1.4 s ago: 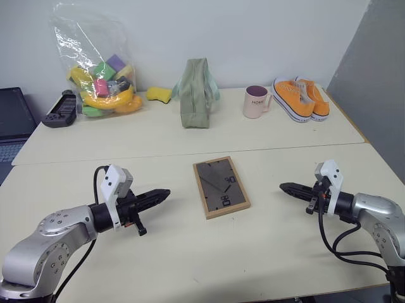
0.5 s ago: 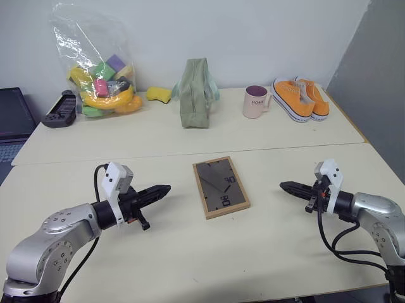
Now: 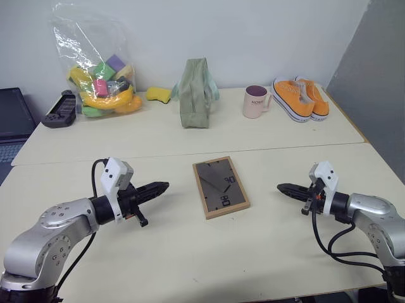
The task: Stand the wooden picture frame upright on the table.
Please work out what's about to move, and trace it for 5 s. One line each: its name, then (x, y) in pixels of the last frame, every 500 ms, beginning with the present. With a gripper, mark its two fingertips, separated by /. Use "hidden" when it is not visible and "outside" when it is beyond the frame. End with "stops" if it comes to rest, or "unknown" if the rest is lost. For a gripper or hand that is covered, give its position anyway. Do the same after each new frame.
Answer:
left gripper: (169, 184)/(168, 182) (182, 179)/(180, 178) (194, 175)/(193, 173) (201, 176)/(200, 174) (200, 186)/(199, 184) (202, 194)/(201, 193) (201, 196)/(200, 194) (202, 204)/(201, 202) (202, 209)/(201, 207) (192, 197)/(190, 195) (191, 202)/(189, 201)
right gripper: (277, 187)/(278, 186) (267, 189)/(268, 188) (257, 191)/(258, 189) (251, 192)/(252, 191) (251, 193)/(252, 192) (249, 193)/(250, 191) (245, 191)/(246, 189) (246, 194)/(247, 192) (247, 199)/(248, 197) (257, 190)/(258, 188) (260, 188)/(261, 186)

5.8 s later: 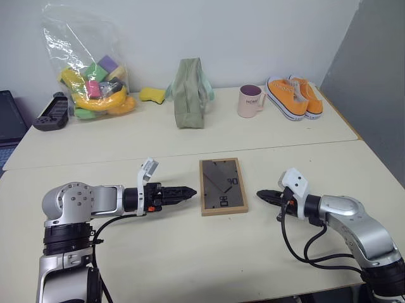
wooden picture frame: (223, 186) (222, 186) (219, 184) (215, 181) (214, 179) (213, 178) (215, 177) (213, 152) (211, 139) (207, 131) (207, 133)
left gripper: (197, 192)/(194, 193) (205, 193)/(199, 197) (211, 193)/(202, 200) (212, 190)/(202, 199) (212, 187)/(201, 198) (206, 186)/(197, 197) (202, 186)/(197, 193) (198, 166)/(194, 171) (192, 160)/(188, 158) (188, 154)/(183, 147) (188, 156)/(183, 147)
right gripper: (256, 194)/(258, 192) (249, 193)/(251, 191) (241, 192)/(242, 191) (235, 192)/(236, 190) (237, 193)/(238, 191) (239, 193)/(240, 192) (239, 193)/(240, 192) (243, 194)/(245, 192) (259, 191)/(260, 189) (261, 168)/(262, 166) (246, 154)/(251, 145)

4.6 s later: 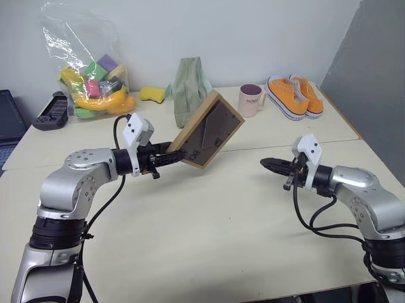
wooden picture frame: (206, 130) (208, 133) (209, 136) (209, 136) (209, 133) (208, 128) (211, 128) (209, 129) (205, 130) (206, 144) (210, 156)
left gripper: (187, 153)/(182, 145) (188, 156)/(183, 148) (189, 159)/(185, 150) (191, 159)/(186, 151) (191, 156)/(186, 148) (190, 150)/(185, 143) (193, 151)/(188, 143) (190, 152)/(186, 146) (187, 152)/(183, 149) (188, 163)/(184, 164) (191, 173)/(187, 176)
right gripper: (260, 162)/(261, 160) (242, 152)/(249, 141) (227, 144)/(238, 128) (220, 140)/(232, 123) (220, 138)/(233, 123) (225, 140)/(238, 126) (217, 140)/(231, 127) (229, 146)/(241, 132) (246, 153)/(257, 137) (255, 158)/(262, 140) (250, 154)/(255, 140)

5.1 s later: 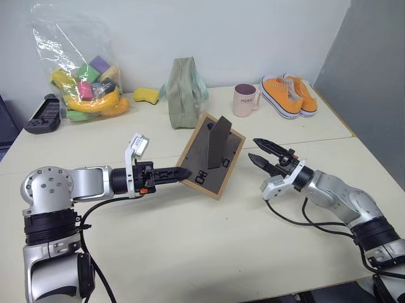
wooden picture frame: (211, 156) (216, 163) (217, 158) (219, 159) (220, 157) (221, 163) (222, 164) (223, 165) (217, 162) (208, 134) (199, 140)
left gripper: (192, 173)/(187, 176) (195, 181)/(190, 184) (197, 176)/(192, 180) (198, 176)/(193, 180) (199, 174)/(194, 177) (200, 180)/(195, 183) (200, 180)/(195, 184) (201, 176)/(195, 181) (184, 154)/(173, 146) (177, 165)/(166, 149) (163, 185)/(151, 164)
right gripper: (248, 153)/(253, 140) (246, 152)/(250, 135) (241, 152)/(243, 134) (239, 154)/(239, 135) (240, 151)/(238, 134) (241, 151)/(239, 141) (242, 152)/(240, 144) (242, 154)/(241, 145) (237, 157)/(238, 146) (217, 153)/(225, 144) (203, 167)/(212, 158)

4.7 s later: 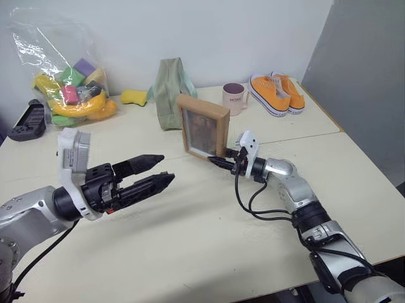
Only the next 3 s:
wooden picture frame: (203, 130) (197, 146) (193, 159) (198, 160) (202, 158) stops
left gripper: (175, 175)/(165, 157) (155, 191)/(142, 168) (139, 203)/(125, 176) (141, 200)/(127, 173) (143, 197)/(129, 170) (144, 196)/(131, 170) (146, 195)/(133, 170)
right gripper: (208, 158)/(216, 149) (201, 174)/(209, 165) (196, 186)/(203, 178) (201, 186)/(208, 178) (206, 184)/(211, 176) (211, 187)/(217, 176) (217, 189)/(222, 177)

